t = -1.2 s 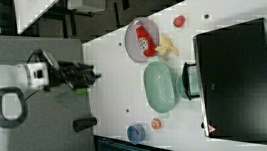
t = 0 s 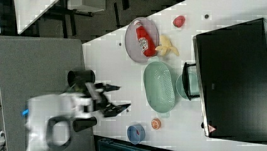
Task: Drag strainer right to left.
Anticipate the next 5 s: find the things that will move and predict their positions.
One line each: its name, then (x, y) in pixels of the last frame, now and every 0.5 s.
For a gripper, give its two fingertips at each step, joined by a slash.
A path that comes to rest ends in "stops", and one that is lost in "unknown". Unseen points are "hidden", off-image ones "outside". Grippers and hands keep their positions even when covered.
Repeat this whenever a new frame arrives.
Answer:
green oval strainer: (160, 87) (160, 87) (158, 87) (156, 87) (153, 87) (142, 91) (132, 93) (126, 92) (120, 91) (116, 90) (112, 91)
black robot gripper: (121, 87)/(131, 104) (145, 80)/(152, 97) (152, 79)/(157, 95) (153, 79)/(156, 96) (151, 81)/(153, 96) (140, 84)/(142, 100) (129, 86)/(131, 100) (123, 84)/(124, 98) (118, 83)/(119, 97) (114, 83)/(115, 96) (111, 84)/(112, 97)

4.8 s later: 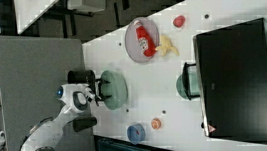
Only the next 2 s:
green oval strainer: (113, 90) (110, 93) stops
black robot gripper: (111, 83)/(112, 96) (110, 87)/(112, 100) (101, 79)/(104, 96) (88, 66)/(94, 90) (82, 60)/(88, 87)

